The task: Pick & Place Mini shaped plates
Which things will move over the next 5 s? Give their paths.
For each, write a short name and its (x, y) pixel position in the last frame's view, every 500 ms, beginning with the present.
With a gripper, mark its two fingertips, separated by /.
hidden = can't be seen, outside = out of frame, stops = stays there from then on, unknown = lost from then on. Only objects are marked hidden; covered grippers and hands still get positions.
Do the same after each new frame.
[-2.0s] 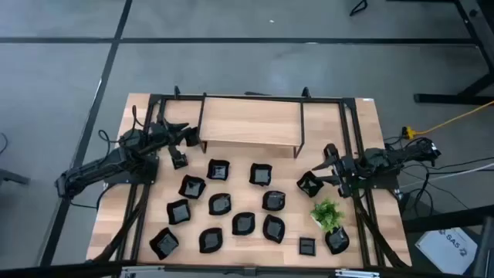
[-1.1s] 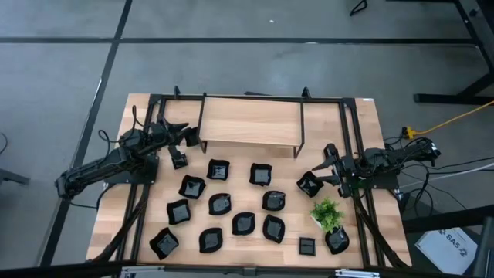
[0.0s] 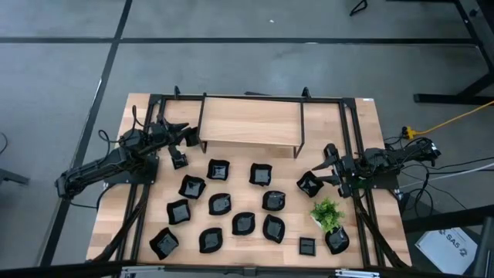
robot's right gripper: (315, 179)/(312, 171) (325, 176)/(322, 167) (308, 160)/(308, 151) (303, 161)/(305, 153) (324, 163)/(329, 157) (328, 161)/(335, 157) (323, 161)/(329, 158) (320, 163)/(326, 159) (321, 160)/(327, 157) (322, 161)/(328, 158) (326, 161)/(326, 160)

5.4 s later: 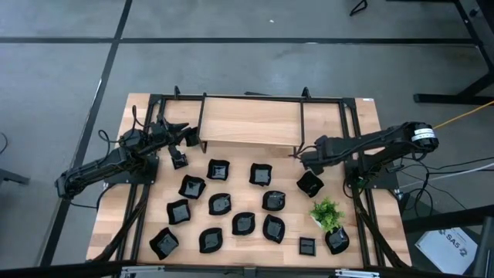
small black square dish: hidden hidden (315, 123) (304, 116) (291, 119) (280, 122) (283, 125) stops
robot's right gripper: (331, 156)/(332, 156) (333, 145)/(334, 145) (322, 128)/(322, 128) (302, 119)/(302, 119) (285, 121)/(285, 120) (283, 128)/(283, 127) (285, 131)/(286, 130) (285, 133)/(285, 131) (283, 137)/(283, 135) (286, 163)/(288, 159) (292, 183)/(297, 176)

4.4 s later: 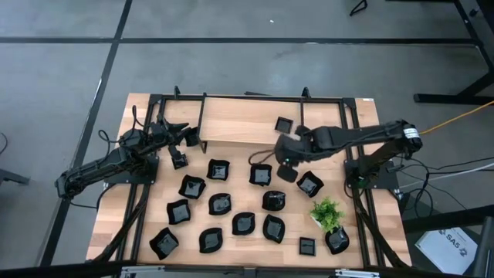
black wavy-edged dish: (310, 184) hidden hidden hidden hidden hidden hidden hidden (276, 163) (258, 143) (256, 123)
robot's right gripper: (284, 156)/(285, 153) (290, 181)/(295, 174) (294, 191)/(299, 185) (296, 194)/(301, 187) (297, 194)/(302, 188) (297, 190)/(301, 187) (297, 190)/(297, 190) (287, 184)/(287, 184) (267, 178)/(267, 178) (253, 150)/(253, 150) (252, 131)/(252, 131)

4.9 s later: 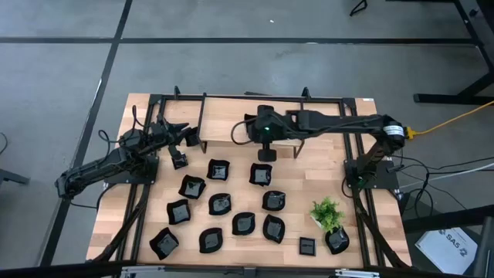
robot's right gripper: (251, 134)/(251, 134) (256, 128)/(256, 128) (255, 131)/(256, 126) (250, 149)/(251, 141) (264, 202)/(263, 194) (289, 226)/(290, 218) (296, 236)/(299, 228) (306, 243)/(310, 236) (313, 257)/(318, 250) (318, 264)/(324, 258) (323, 262)/(329, 257)

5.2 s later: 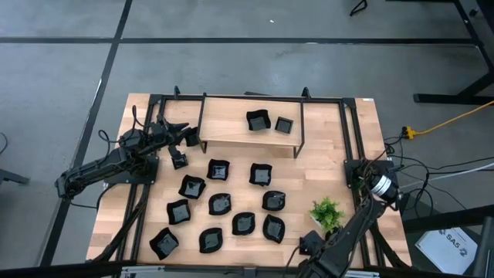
black leaf-shaped dish: (337, 240) (337, 240) (337, 240) (337, 240) (337, 242) (337, 248) hidden (245, 193) (235, 169) (224, 140) (226, 132)
robot's right gripper: (324, 260)/(330, 255) (326, 254)/(331, 249) (327, 252)/(331, 248) (329, 250)/(329, 250) (330, 256)/(330, 256) (317, 262)/(317, 262) (286, 241)/(286, 241) (263, 201)/(263, 201) (252, 169)/(252, 169) (232, 143)/(232, 143) (232, 129)/(232, 129)

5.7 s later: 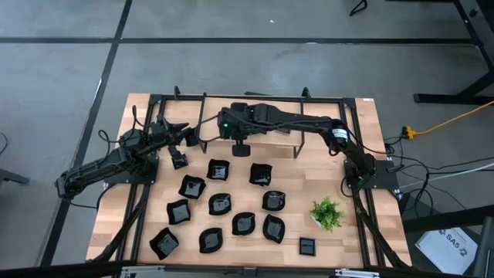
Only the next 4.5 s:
robot's right gripper: (233, 131)/(233, 130) (238, 139)/(238, 132) (256, 173)/(256, 166) (260, 182)/(260, 176) (261, 184)/(261, 178) (257, 190)/(258, 184) (260, 190)/(260, 184) (260, 184)/(260, 183) (258, 181)/(258, 181) (264, 179)/(264, 178)

